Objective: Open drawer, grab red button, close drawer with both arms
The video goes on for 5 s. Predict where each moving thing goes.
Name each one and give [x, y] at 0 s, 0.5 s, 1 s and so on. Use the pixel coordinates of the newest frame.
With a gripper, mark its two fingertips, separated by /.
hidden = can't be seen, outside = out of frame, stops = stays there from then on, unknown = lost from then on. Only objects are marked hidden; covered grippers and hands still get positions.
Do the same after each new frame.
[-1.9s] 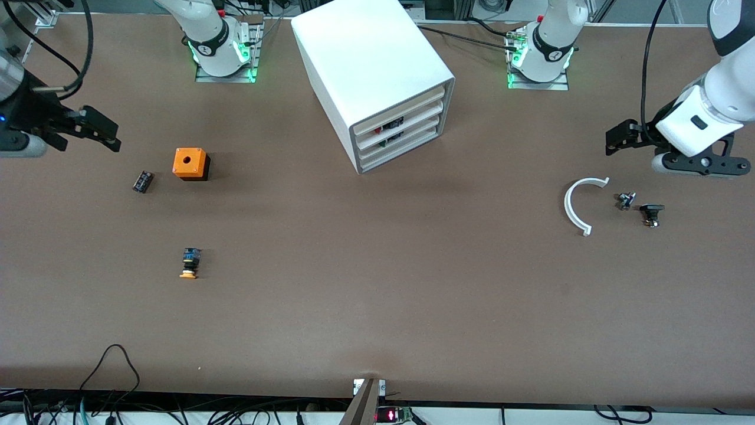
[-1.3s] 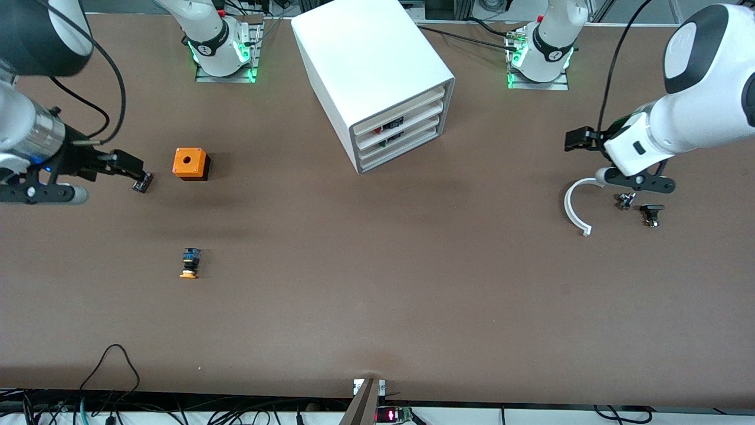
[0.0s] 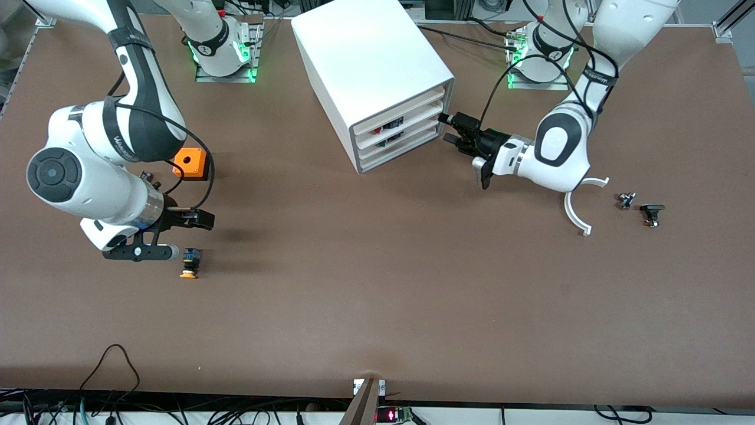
red push button: [389, 125] [389, 125] [389, 125] [394, 132] [410, 159] [417, 174] stops
white drawer: [387, 97] [387, 97] [387, 97] [390, 104] [406, 130] [414, 145] stops
robot's left gripper: [439, 118]/[444, 136] [420, 111]/[421, 124] [409, 110]/[409, 113] [415, 123]/[415, 124] [433, 150]/[433, 151] [439, 167]/[440, 170] [453, 181]/[459, 189] [481, 187]/[499, 192] [528, 188]/[560, 191] [560, 181]/[597, 181] [571, 182]/[608, 181]
robot's right gripper: [169, 226]/[207, 226] [180, 229]/[217, 233] [184, 230]/[220, 236] [199, 233]/[236, 242] [226, 231]/[261, 244] [260, 227]/[294, 245] [298, 218]/[328, 240] [332, 200]/[358, 225] [362, 183]/[385, 210] [393, 171]/[415, 197] [408, 168]/[427, 194]

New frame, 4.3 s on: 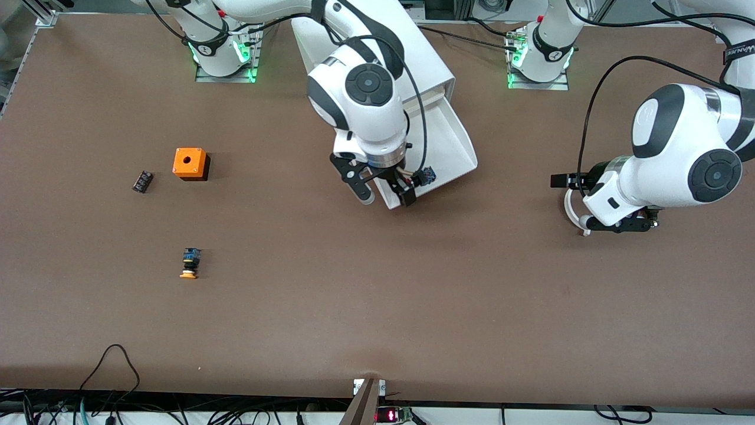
red push button: [419, 178] [419, 178] [419, 178] [420, 179] [421, 180] [404, 191] [363, 210] [312, 234] [266, 253] [234, 267] [226, 268]
white drawer: [415, 149] [415, 149] [415, 149] [415, 149] [415, 149] [415, 149] [415, 149] [415, 149] [413, 144] [404, 127] [397, 114]
robot's left gripper: [554, 182]/[591, 183] [568, 182]/[605, 181] [573, 180]/[610, 178] [573, 176]/[610, 174] [570, 174]/[607, 172] [537, 175]/[575, 171] [474, 208]/[508, 198] [442, 210]/[473, 198] [425, 192]/[455, 180] [417, 174]/[447, 163] [410, 162]/[440, 152]
robot's right gripper: [382, 175]/[404, 202] [405, 170]/[424, 195] [412, 165]/[430, 190] [417, 173]/[425, 185] [420, 172]/[428, 183] [411, 177]/[421, 188] [361, 197]/[373, 208] [310, 224]/[325, 232] [256, 247]/[271, 250] [222, 263]/[237, 263] [217, 264]/[231, 264]

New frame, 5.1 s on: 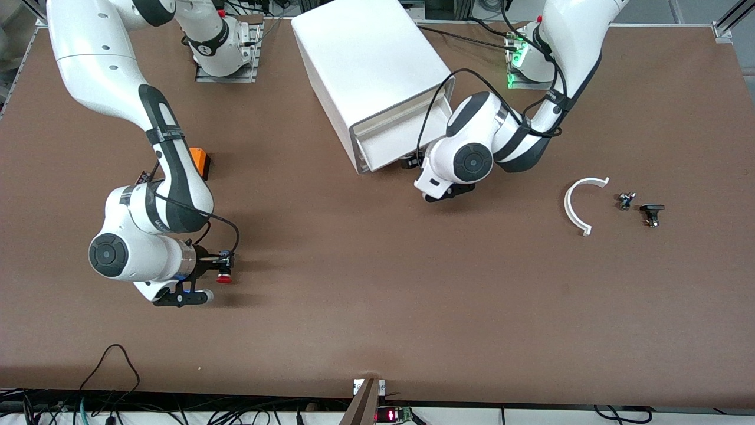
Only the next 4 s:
white drawer: [395, 111] [390, 102] stops
robot's left gripper: [408, 159]/[439, 150] [400, 147]/[430, 138] [395, 139]/[425, 131] [398, 148]/[428, 139] [441, 188]/[475, 178] [494, 209]/[533, 209] [576, 191]/[619, 199] [609, 159]/[653, 164] [608, 155]/[652, 160]
robot's right gripper: [216, 265]/[230, 264] [215, 267]/[229, 266] [206, 268]/[234, 266] [182, 272]/[216, 270] [135, 248]/[176, 246] [84, 212]/[128, 212] [74, 172]/[121, 175] [78, 144]/[125, 147] [82, 138]/[128, 142]

